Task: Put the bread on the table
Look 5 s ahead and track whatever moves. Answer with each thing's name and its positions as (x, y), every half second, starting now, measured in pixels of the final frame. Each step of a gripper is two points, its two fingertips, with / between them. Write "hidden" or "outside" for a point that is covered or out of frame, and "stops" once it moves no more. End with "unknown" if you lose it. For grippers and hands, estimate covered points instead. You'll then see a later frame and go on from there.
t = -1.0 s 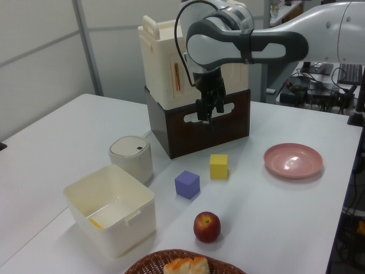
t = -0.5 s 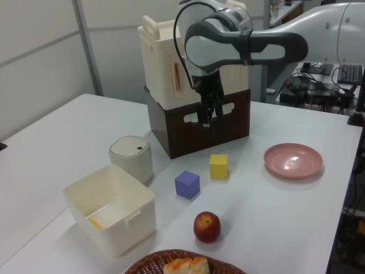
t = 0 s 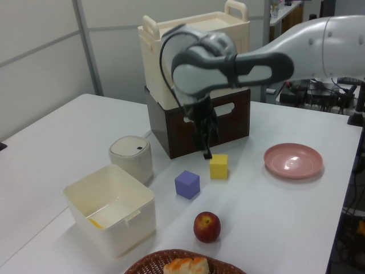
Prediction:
bread roll: (186, 268) (186, 268) (186, 268) (186, 268) (186, 268) (186, 268) (186, 268) (186, 270) (193, 231) (213, 161) (236, 207)
gripper: (217, 141)/(209, 158) (212, 185)/(207, 206) (212, 213)/(207, 237) (209, 213)/(205, 233) (208, 207)/(202, 230) (202, 199)/(196, 223) (196, 239)/(193, 270) (202, 267)/(201, 273) (206, 231)/(206, 234) (227, 154)/(226, 156) (226, 120)/(217, 134)

